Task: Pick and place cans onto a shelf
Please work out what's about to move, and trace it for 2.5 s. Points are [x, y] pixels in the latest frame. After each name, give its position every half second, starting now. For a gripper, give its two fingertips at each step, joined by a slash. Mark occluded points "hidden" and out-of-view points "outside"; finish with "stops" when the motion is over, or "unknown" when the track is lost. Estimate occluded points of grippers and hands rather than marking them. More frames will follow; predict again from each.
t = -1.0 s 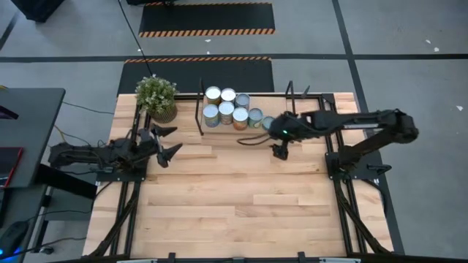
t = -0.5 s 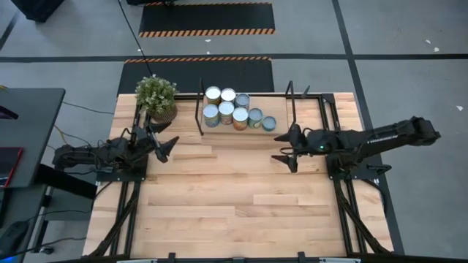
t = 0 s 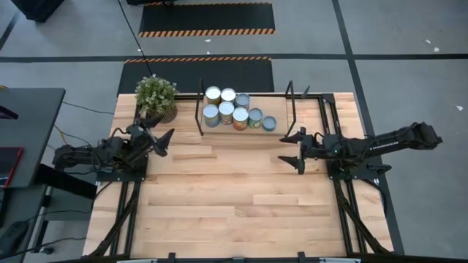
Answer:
robot's right gripper: [277, 156]/[279, 140] [283, 142]/[289, 127] stops

